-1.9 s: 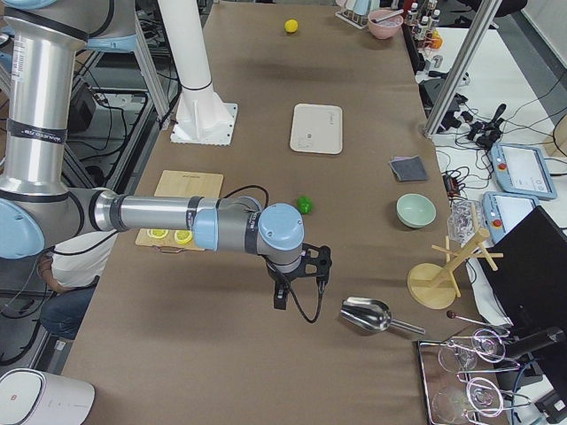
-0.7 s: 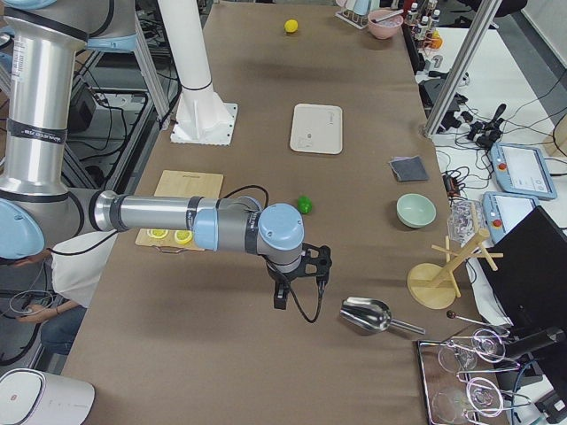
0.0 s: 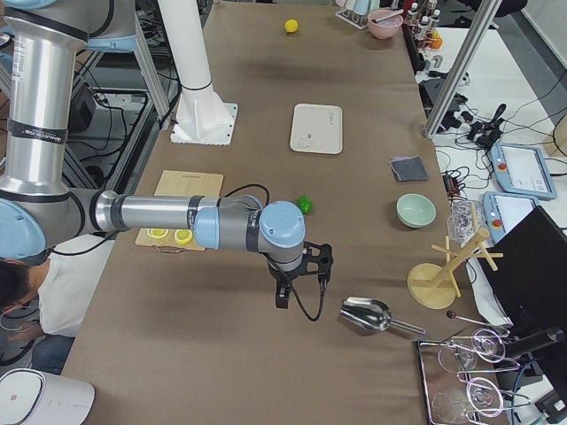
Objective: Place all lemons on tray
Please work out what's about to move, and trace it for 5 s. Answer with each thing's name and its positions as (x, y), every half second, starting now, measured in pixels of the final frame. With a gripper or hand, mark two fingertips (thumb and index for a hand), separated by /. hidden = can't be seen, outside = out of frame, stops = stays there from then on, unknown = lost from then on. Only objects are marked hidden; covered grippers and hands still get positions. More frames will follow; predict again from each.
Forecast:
hand on the right: (16, 328)/(8, 336) outside outside outside outside outside (31, 356)/(37, 363) outside outside outside outside
robot's left gripper: outside outside outside outside outside outside/(291, 2) (284, 2)/(291, 6) (287, 12)/(293, 16) (286, 17)/(292, 21) (286, 20)/(292, 25) (287, 24)/(292, 29)
robot's right gripper: (289, 267)/(285, 300) (297, 262)/(295, 294) (305, 248)/(305, 278) (316, 221)/(320, 249) (325, 201)/(329, 226) (330, 189)/(335, 213) (330, 183)/(334, 207) (330, 179)/(335, 203) (330, 175)/(334, 198) stops

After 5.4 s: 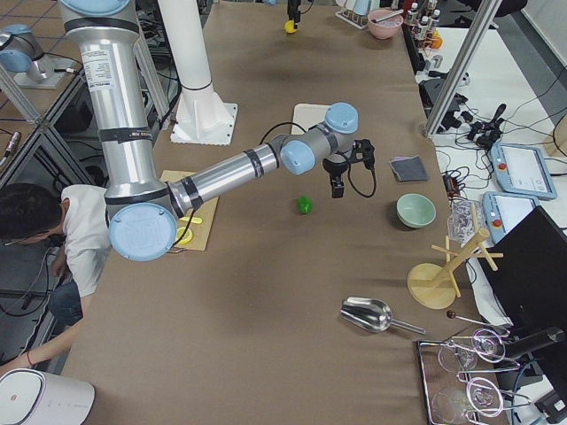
yellow lemon: (291, 26) (295, 26) (299, 27) (310, 27) (324, 27) (333, 33) (333, 50) (333, 68) (332, 77) (331, 80) (330, 81)
green lime: (304, 205) (304, 205) (304, 205) (304, 205) (304, 205) (304, 205) (304, 205) (304, 205) (304, 204) (305, 201) (307, 191)
robot's left gripper: (286, 27)/(291, 32) (285, 30)/(289, 33) (292, 31)/(296, 32) (307, 31)/(313, 32) (321, 31)/(326, 32) (331, 34)/(337, 35) (335, 52)/(340, 53) (332, 70)/(338, 73) (327, 80)/(332, 84) stops
robot's right gripper: (331, 173)/(335, 196) (332, 170)/(335, 193) (333, 165)/(338, 188) (331, 165)/(335, 187) (328, 175)/(325, 195) (325, 188)/(313, 205) (318, 191)/(303, 205) (312, 196)/(296, 208) (310, 201)/(293, 212) (308, 201)/(295, 210) (311, 188)/(303, 195)

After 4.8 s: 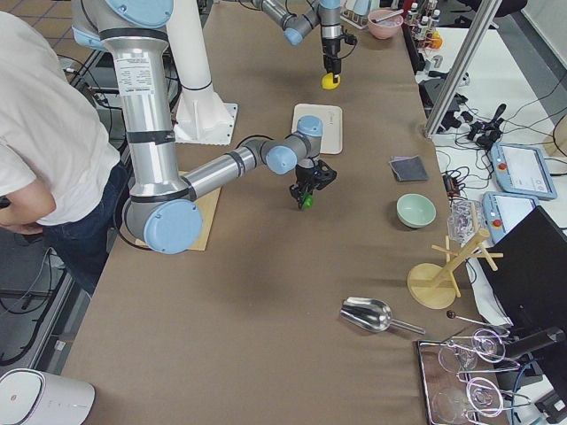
yellow lemon: (330, 81) hidden hidden hidden hidden hidden hidden hidden hidden hidden (310, 112)
green lime: (306, 200) (311, 172) (317, 143) (319, 134) (321, 130) (319, 133) (316, 136) (316, 136) hidden hidden hidden
hand on the right: outside outside outside outside outside outside outside (125, 78)/(144, 89) (108, 121)/(121, 129) (90, 164)/(99, 170) (61, 211)/(65, 216)
robot's left gripper: (326, 82)/(332, 85) (323, 87)/(328, 90) (315, 97)/(320, 101) (308, 106)/(312, 110) (307, 109)/(311, 114) (312, 103)/(316, 109) (322, 91)/(326, 97) (327, 86)/(330, 92) (331, 73)/(332, 79) (340, 58)/(338, 65) (341, 45)/(341, 52)
robot's right gripper: (309, 194)/(300, 201) (318, 166)/(311, 175) (319, 137)/(315, 147) (322, 126)/(320, 136) (323, 123)/(320, 134) (320, 124)/(318, 134) (317, 130)/(315, 140) (323, 117)/(320, 134) (339, 111)/(335, 131) (341, 143)/(343, 164) (344, 176)/(344, 198)

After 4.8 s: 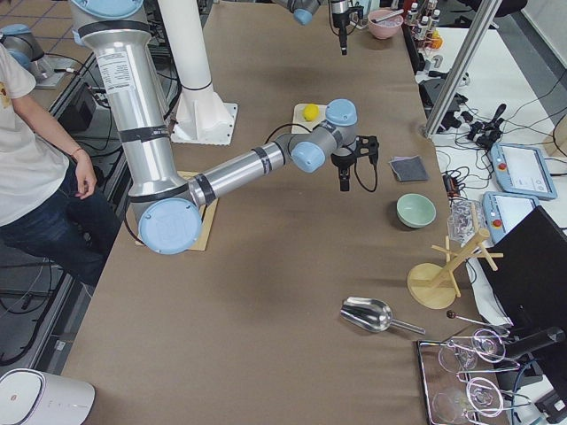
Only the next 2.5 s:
hand on the right: (78, 194)/(83, 197) (24, 249)/(24, 258) (13, 283)/(15, 294) (24, 308)/(30, 318) (14, 345)/(24, 350) (9, 367)/(43, 383)
robot's left gripper: (341, 50)/(340, 57) (343, 29)/(341, 37) (335, 9)/(332, 18) outside/(318, 2) outside outside
robot's right gripper: (344, 168)/(345, 190) (339, 197)/(340, 220) (321, 233)/(326, 259) (309, 246)/(313, 275) stops

